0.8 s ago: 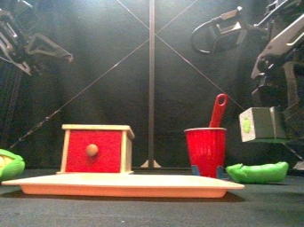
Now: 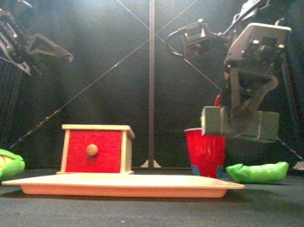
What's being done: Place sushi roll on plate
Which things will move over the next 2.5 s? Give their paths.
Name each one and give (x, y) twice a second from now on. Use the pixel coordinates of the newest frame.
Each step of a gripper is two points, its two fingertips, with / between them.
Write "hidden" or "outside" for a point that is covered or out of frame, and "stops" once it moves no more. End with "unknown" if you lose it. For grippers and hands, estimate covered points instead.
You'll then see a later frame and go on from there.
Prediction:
dark green sushi roll: (240, 124) (202, 129) (161, 132) (152, 139) (142, 146) (133, 154)
right gripper: (239, 136)/(230, 134) (198, 138)/(196, 136) (154, 144)/(156, 140) (144, 150)/(147, 147) (134, 157)/(137, 153) (123, 164)/(127, 160)

